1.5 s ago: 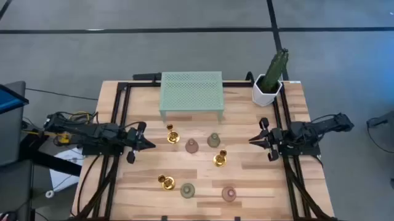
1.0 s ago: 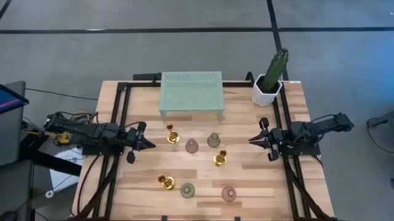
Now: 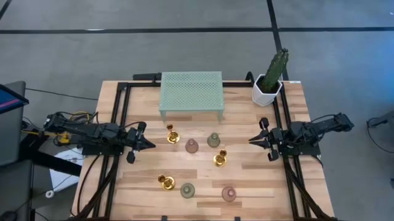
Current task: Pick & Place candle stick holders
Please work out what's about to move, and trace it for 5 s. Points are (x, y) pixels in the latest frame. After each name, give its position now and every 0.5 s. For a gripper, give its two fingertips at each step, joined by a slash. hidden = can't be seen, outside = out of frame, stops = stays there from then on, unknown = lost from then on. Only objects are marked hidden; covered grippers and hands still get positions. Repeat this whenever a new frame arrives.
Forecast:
robot's left gripper: (156, 146)/(156, 146) (156, 146)/(156, 146) (156, 146)/(156, 146) (158, 142)/(157, 142) (164, 142)/(164, 142) (167, 136)/(167, 136) (168, 136)/(168, 138) (170, 130)/(172, 136) (174, 130)/(176, 136) stops

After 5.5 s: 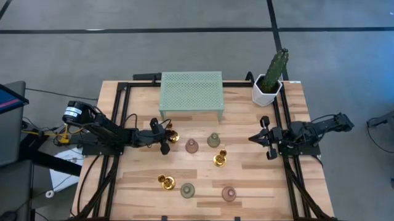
gold candlestick holder: (172, 134) (171, 132) (170, 132) (171, 112) (166, 79) (171, 74) (186, 70) (188, 71) (188, 72) stops
robot's left gripper: (175, 132)/(175, 132) (174, 130)/(174, 131) (174, 131)/(174, 131) (174, 110)/(175, 110) (167, 77)/(168, 77) (172, 72)/(173, 73) (188, 69)/(188, 69) (191, 72)/(191, 73) (190, 71)/(190, 71) (191, 73)/(192, 73) (190, 71)/(193, 74)

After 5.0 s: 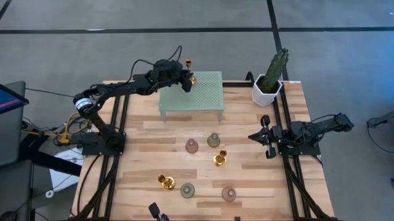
robot's left gripper: (190, 71)/(193, 74) (188, 69)/(192, 74) (183, 86)/(185, 92) (174, 121)/(174, 123) (168, 145)/(168, 145) (172, 143)/(172, 143) (178, 147)/(178, 147) (178, 146)/(178, 146) (179, 142)/(179, 147) (186, 142)/(186, 152) (188, 139)/(189, 149)

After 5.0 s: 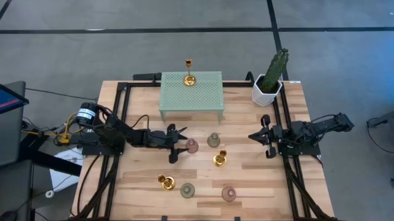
pink glass candle holder: (191, 145) (191, 145) (191, 145) (193, 145) (193, 144) (193, 144) (192, 144) (188, 144) (182, 139) (176, 129) (168, 100)
robot's left gripper: (188, 139)/(189, 149) (189, 137)/(190, 147) (190, 137)/(191, 147) (193, 137)/(194, 147) (199, 135)/(200, 144) (199, 136)/(201, 143) (200, 138)/(201, 143) (194, 139)/(195, 143) (189, 138)/(190, 143) (182, 121)/(184, 126) (173, 89)/(176, 93)

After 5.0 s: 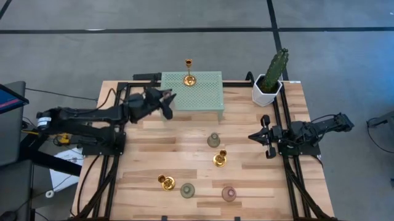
pink glass candle holder: (168, 100) (172, 87) (173, 85) (173, 86) (173, 87) (173, 87) (173, 87) (173, 87) (173, 85) stops
robot's left gripper: (173, 89)/(176, 93) (174, 79)/(178, 82) (175, 75)/(178, 78) (174, 73)/(180, 77) (173, 71)/(179, 76) (175, 88)/(178, 93) (175, 97)/(175, 97) (173, 96)/(173, 96) (172, 91)/(172, 91) (175, 92)/(175, 92) (176, 89)/(177, 89)

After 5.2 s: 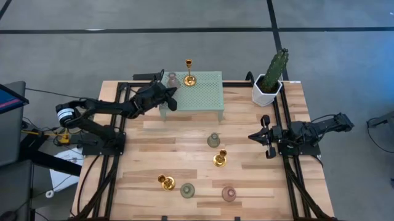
robot's left gripper: (176, 88)/(176, 88) (180, 99)/(180, 99) (176, 123)/(176, 123) (172, 144)/(172, 144) (163, 139)/(163, 139) (157, 141)/(157, 141) stops
robot's right gripper: (248, 137)/(248, 137) (248, 137)/(248, 137) (248, 137)/(248, 137) (246, 139)/(246, 139) (239, 143)/(239, 143) (234, 147)/(234, 147) (228, 142)/(228, 142) (218, 141)/(219, 134) (214, 143)/(214, 134) (209, 144)/(209, 135) (208, 141)/(208, 135)

